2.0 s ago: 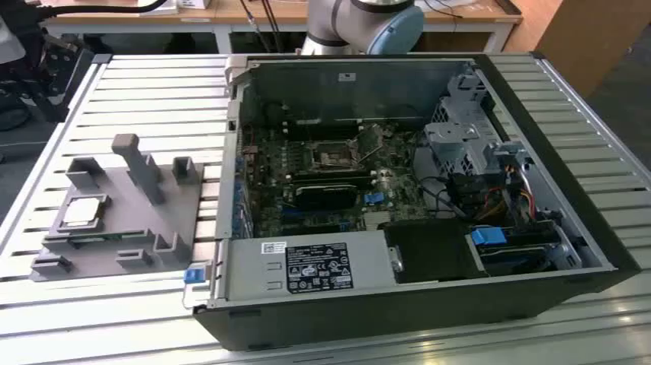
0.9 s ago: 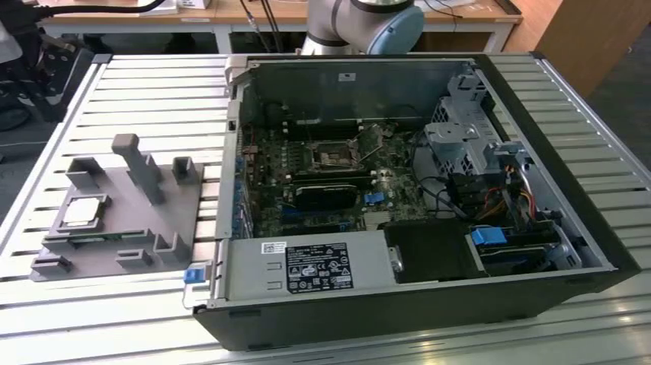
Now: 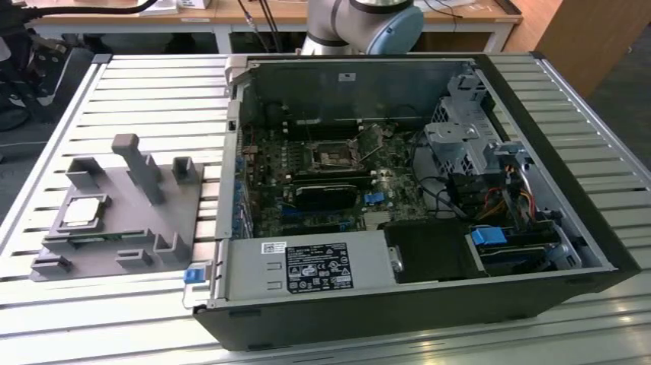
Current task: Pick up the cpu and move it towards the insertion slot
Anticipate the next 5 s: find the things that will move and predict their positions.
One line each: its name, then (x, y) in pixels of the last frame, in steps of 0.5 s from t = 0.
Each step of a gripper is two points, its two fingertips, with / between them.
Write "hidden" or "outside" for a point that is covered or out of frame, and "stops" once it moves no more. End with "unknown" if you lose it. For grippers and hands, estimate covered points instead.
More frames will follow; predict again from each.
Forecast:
gripper: (49, 117)/(48, 117) (44, 119)/(44, 119) (41, 121)/(40, 121) (40, 125)/(40, 125) (42, 127)/(41, 127) (43, 130)/(43, 130) (45, 133)/(45, 133) (47, 136)/(46, 136) (48, 139)/(48, 139) (49, 141)/(48, 141) (50, 144)/(50, 144)

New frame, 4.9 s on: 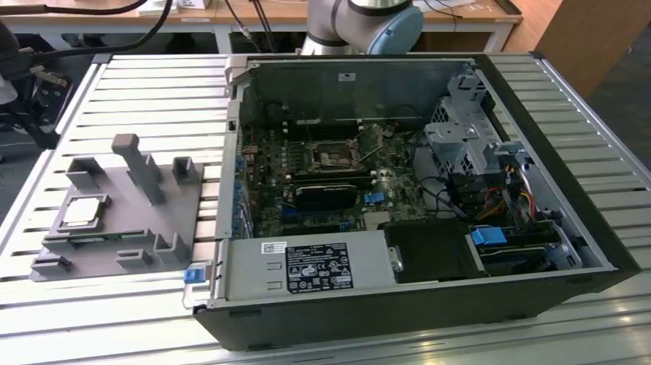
gripper: (50, 143)/(50, 143) (54, 147)/(48, 147) (63, 152)/(38, 153) (70, 155)/(31, 157) (74, 158)/(28, 161) (74, 162)/(28, 164) (75, 164)/(29, 167) (76, 166)/(30, 168) (76, 167)/(31, 170) (78, 169)/(33, 172) (79, 171)/(35, 174)

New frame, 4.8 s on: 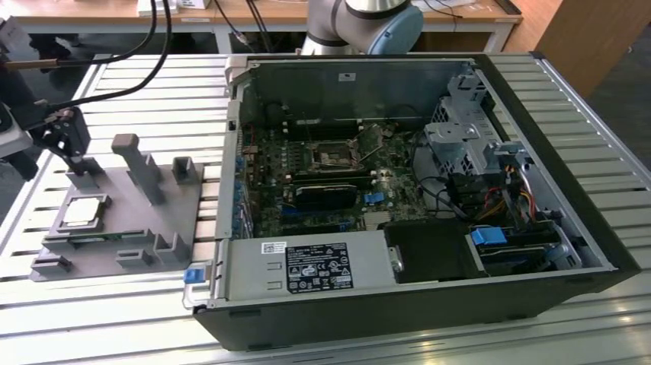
gripper: (79, 171)/(34, 173) (80, 172)/(35, 175) (81, 175)/(37, 178) (82, 179)/(38, 182) (83, 183)/(40, 186) (85, 187)/(42, 190) (85, 190)/(43, 193) (87, 193)/(44, 196) (92, 194)/(41, 198) (94, 197)/(43, 201) (96, 199)/(46, 203)

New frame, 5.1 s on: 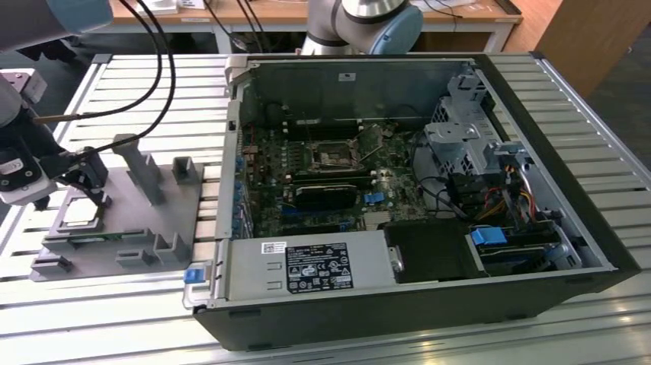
gripper: (96, 199)/(46, 203) (98, 202)/(48, 206) (99, 204)/(50, 208) (101, 206)/(53, 210) (101, 207)/(53, 211) (103, 208)/(55, 212) stops

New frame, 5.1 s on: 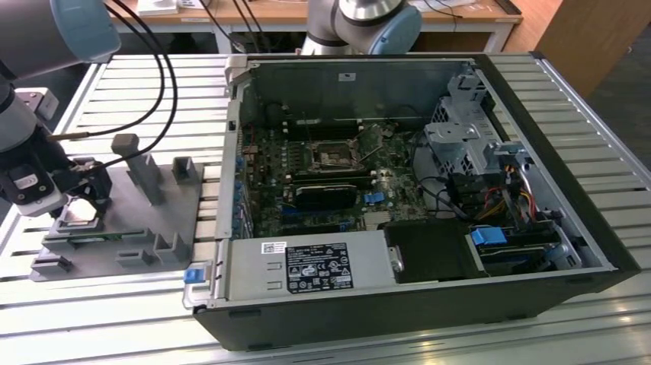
silver square CPU: (81, 211) (81, 211) (81, 211) (79, 210) (79, 209) (78, 208) (78, 207) (77, 206) (75, 205) stops

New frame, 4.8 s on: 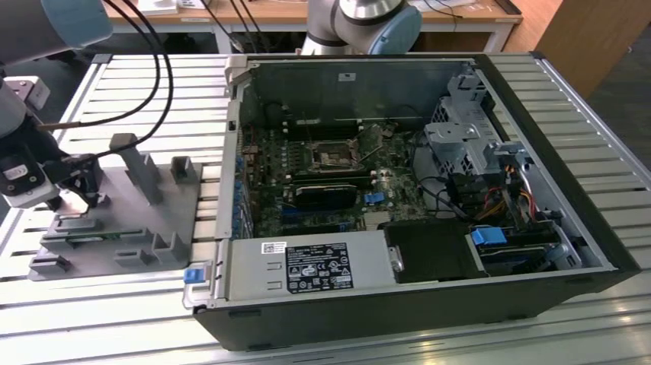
silver square CPU: (72, 202) (71, 199) (69, 198) (68, 197) (67, 196) (66, 194) (65, 193) (65, 192) stops
gripper: (91, 203)/(60, 205) (90, 201)/(58, 203) (89, 200)/(56, 202) (88, 199)/(55, 201) (87, 197)/(54, 200) (86, 196)/(53, 199) (85, 195)/(52, 198) (84, 195)/(51, 197) (83, 193)/(50, 196) stops

